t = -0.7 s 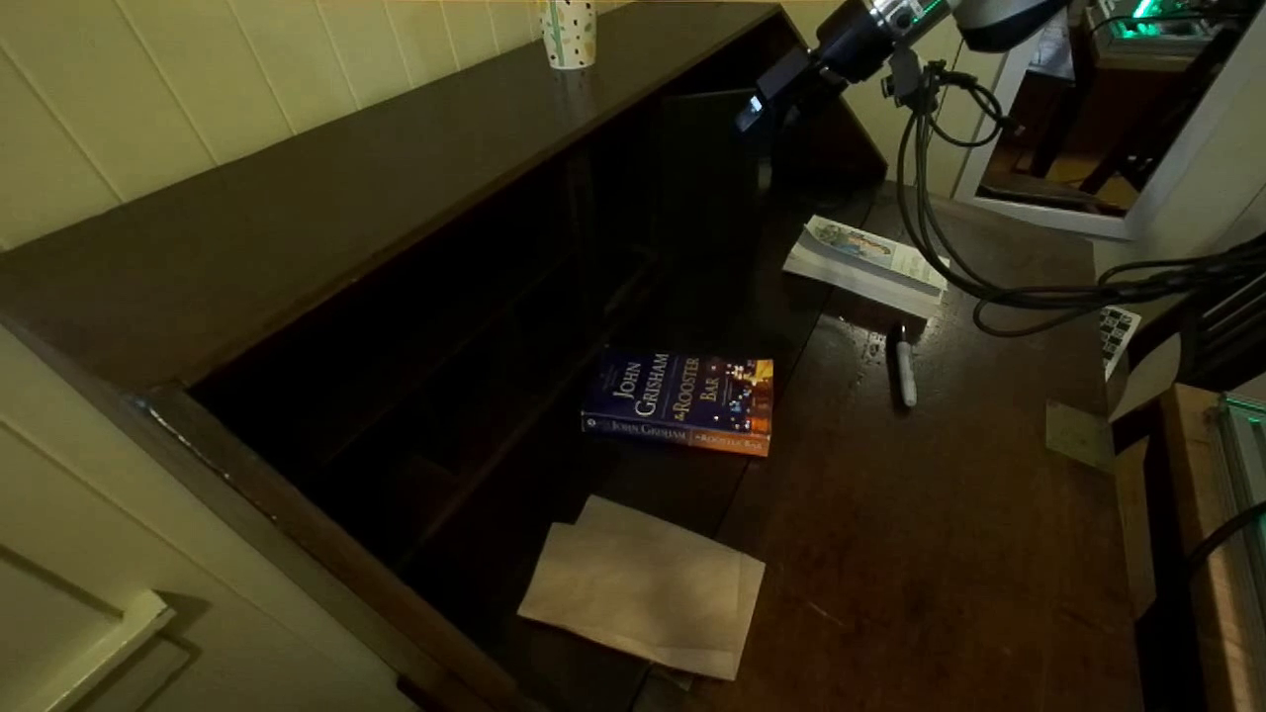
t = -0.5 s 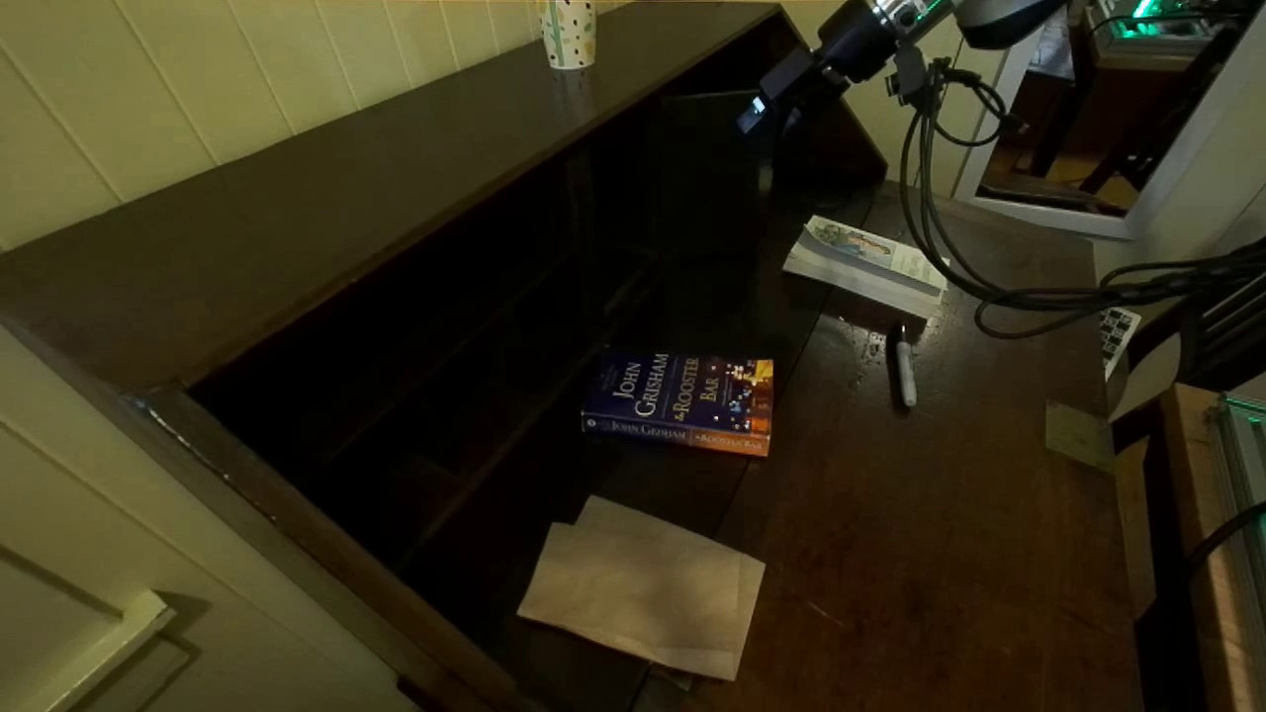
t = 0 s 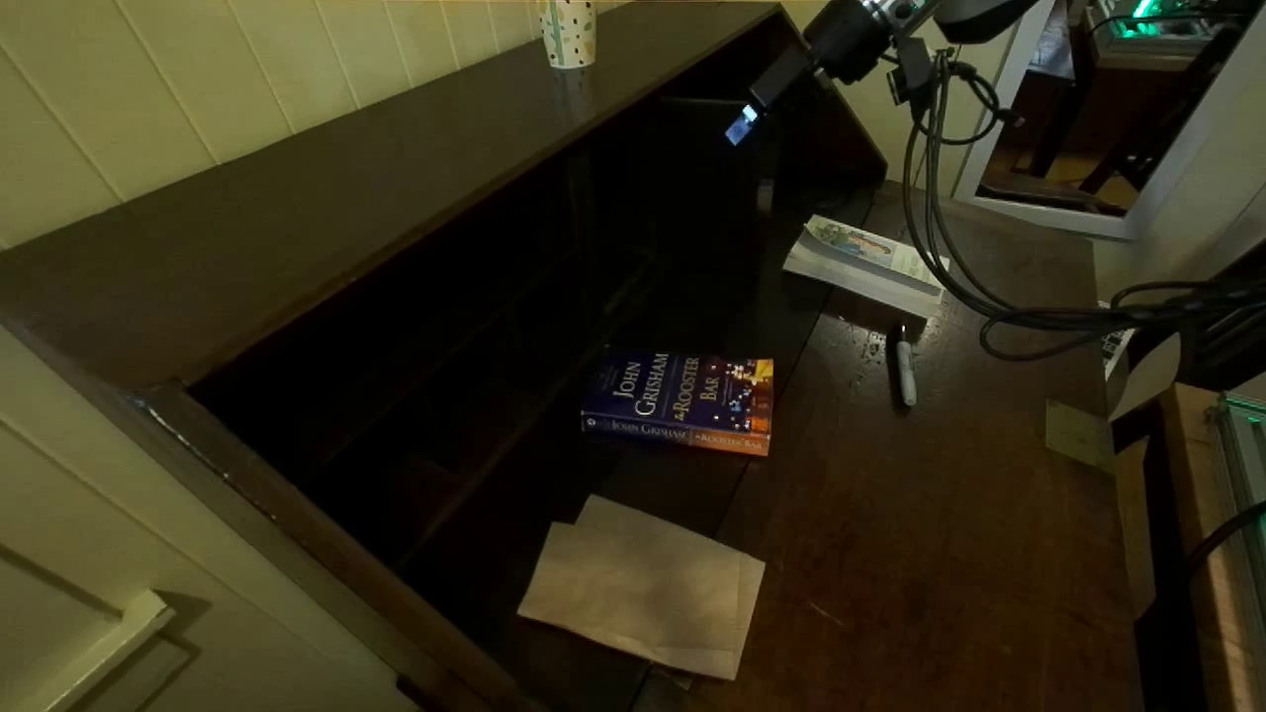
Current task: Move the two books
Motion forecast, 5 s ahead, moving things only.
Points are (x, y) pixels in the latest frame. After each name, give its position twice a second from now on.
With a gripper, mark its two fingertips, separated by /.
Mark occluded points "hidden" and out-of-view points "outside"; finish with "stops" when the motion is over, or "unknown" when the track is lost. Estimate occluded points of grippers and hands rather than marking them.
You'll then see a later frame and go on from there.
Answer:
small dark wooden cabinet door: (708, 182) (695, 189) (683, 195) (669, 202) (651, 205) (636, 204) stops
gripper: (758, 154)/(735, 146) (729, 168)/(708, 160) (712, 175)/(692, 165) (686, 184)/(667, 173) (661, 204)/(646, 197) (631, 202)/(617, 200) (615, 191)/(599, 189) (658, 181)/(642, 187) (712, 138)/(690, 158) (794, 101)/(766, 135) (840, 80)/(810, 114)

